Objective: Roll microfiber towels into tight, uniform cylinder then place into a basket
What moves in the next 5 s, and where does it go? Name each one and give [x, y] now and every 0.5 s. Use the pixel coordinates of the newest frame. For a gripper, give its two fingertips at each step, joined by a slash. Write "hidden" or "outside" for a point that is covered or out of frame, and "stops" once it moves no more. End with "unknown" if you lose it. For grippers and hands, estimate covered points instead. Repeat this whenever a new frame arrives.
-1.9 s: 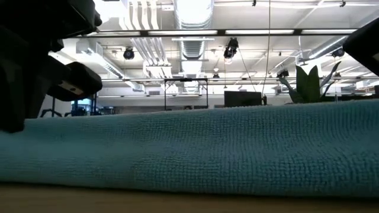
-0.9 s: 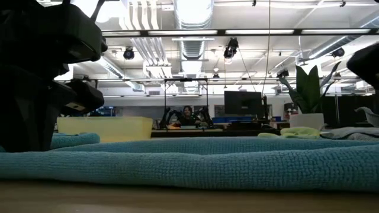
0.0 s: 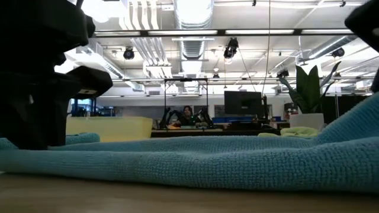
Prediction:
light blue microfiber towel: [210, 160] [207, 162] [206, 162] [206, 162] [207, 162] [208, 162] [211, 164] [218, 165] [228, 160] [231, 161] [230, 162]
robot's left gripper: [61, 149]/[51, 151] [79, 124]/[48, 132] [68, 91]/[30, 106] [56, 124]/[10, 146] [66, 133]/[28, 158] [63, 129]/[25, 153] [67, 137]/[39, 158] [58, 146]/[52, 151] [51, 149]/[50, 149] [57, 150]/[56, 150] [51, 162]/[51, 162]

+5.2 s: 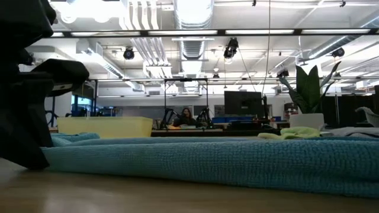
light blue microfiber towel: [230, 162] [229, 162] [227, 163] [226, 165] [224, 168] [225, 168] [226, 168] [215, 171] [198, 175] stops
robot's left gripper: [43, 166]/[42, 166] [49, 159]/[49, 159] [54, 118]/[52, 119] [20, 163]/[17, 164] [30, 147]/[26, 147] [45, 122]/[43, 123] [77, 117]/[51, 126] [50, 107]/[9, 115] outside outside [55, 117]/outside

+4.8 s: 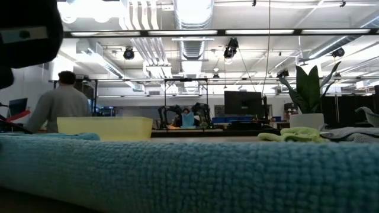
light blue microfiber towel: [198, 175] [202, 174] [206, 172] [217, 159] [229, 137] [222, 153] [216, 166] stops
robot's left gripper: [8, 122]/outside [102, 129]/[52, 161] [100, 139]/[52, 169] [99, 142]/[51, 171] [98, 144]/[51, 173] [100, 144]/[54, 173] [103, 146]/[60, 172] stops
robot's right gripper: outside outside outside outside outside outside outside outside outside outside [341, 75]/[328, 77]

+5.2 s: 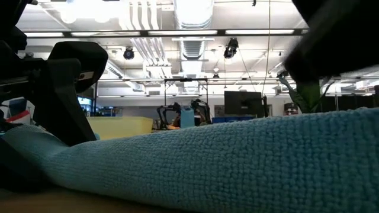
light blue microfiber towel: [216, 163] [216, 163] [207, 173] [205, 172] [203, 170] [205, 170] [213, 171] [219, 171] [216, 173] stops
robot's left gripper: [104, 146]/[62, 172] [104, 146]/[62, 172] [104, 146]/[62, 172] [104, 114]/[58, 136] [85, 107]/outside [154, 103]/[113, 139] [174, 117]/[148, 148] [180, 110]/[163, 137] [179, 92]/[148, 119] [180, 90]/[161, 112] [172, 107]/[171, 107]
robot's right gripper: [315, 56]/[303, 59] [295, 83]/[286, 84] [302, 143]/[294, 140] [290, 152]/[284, 149] [284, 170]/[280, 166] [288, 178]/[283, 175] stops

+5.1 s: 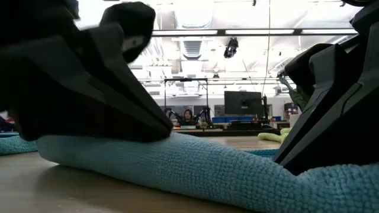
light blue microfiber towel: [214, 172] [218, 172] [230, 173] [240, 174] [240, 174] [243, 177] [247, 174] [252, 170] stops
robot's left gripper: [174, 118]/[174, 118] [192, 123]/[192, 123] [192, 138]/[192, 138] [193, 138]/[193, 138] [193, 139]/[193, 139] [191, 139]/[191, 139] [160, 88]/[160, 88] [151, 138]/[151, 138] [154, 151]/[154, 151] [154, 155]/[154, 156] [171, 134]/[146, 164]
robot's right gripper: [287, 177]/[283, 173] [285, 172]/[281, 168] [263, 122]/[259, 121] [204, 111]/[204, 110] [176, 128]/[175, 127] [207, 174]/[206, 173] [206, 170]/[205, 170] [214, 157]/[214, 157] [213, 149]/[213, 149] [210, 145]/[210, 145] [210, 144]/[210, 145]

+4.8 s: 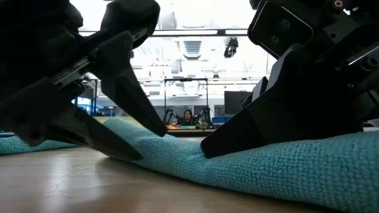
light blue microfiber towel: [252, 167] [252, 167] [252, 167] [253, 167] [257, 166] [258, 165] [259, 164] [260, 162] [259, 156] [258, 156] [258, 161]
robot's left gripper: [168, 136]/[151, 157] [168, 139]/[151, 160] [166, 157]/[155, 171] [177, 163]/[167, 177] [172, 174]/[172, 175] [168, 159]/[168, 160] [181, 143]/[181, 143] [183, 140]/[183, 140] [184, 137]/[184, 137] [200, 120]/[200, 120] [183, 136]/[183, 136]
robot's right gripper: [210, 145]/[210, 145] [210, 144]/[210, 145] [210, 144]/[210, 145] [210, 143]/[210, 143] [208, 135]/[208, 135] [206, 56]/[206, 56] [232, 117]/[231, 117] [252, 96]/[252, 96] [262, 159]/[262, 159] [262, 161]/[262, 161] [242, 134]/[242, 134]

